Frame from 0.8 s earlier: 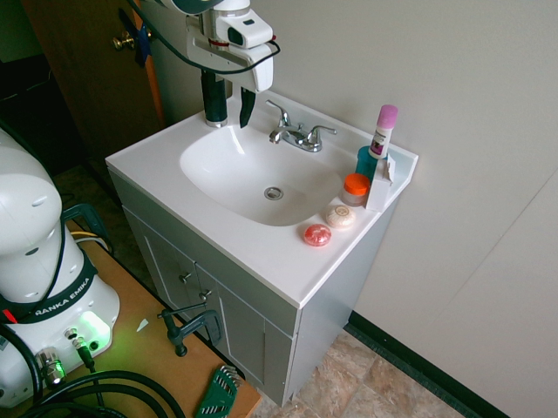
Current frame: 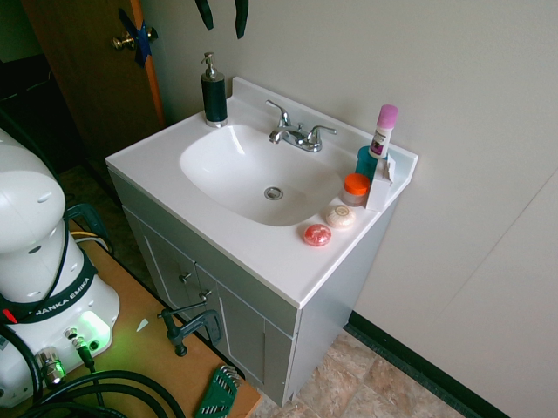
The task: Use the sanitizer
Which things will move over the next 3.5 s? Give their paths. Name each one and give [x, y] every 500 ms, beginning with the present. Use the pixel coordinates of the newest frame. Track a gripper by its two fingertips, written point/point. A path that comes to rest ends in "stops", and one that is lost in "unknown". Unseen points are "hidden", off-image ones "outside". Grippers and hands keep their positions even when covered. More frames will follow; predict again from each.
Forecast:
gripper: [244, 40]/[216, 31] [232, 22]/[205, 16] [224, 29]/[209, 26] [216, 42]/[210, 41] [217, 49]/[217, 49] [214, 55]/[214, 55] [208, 44]/[208, 44] [226, 68]/[224, 67]

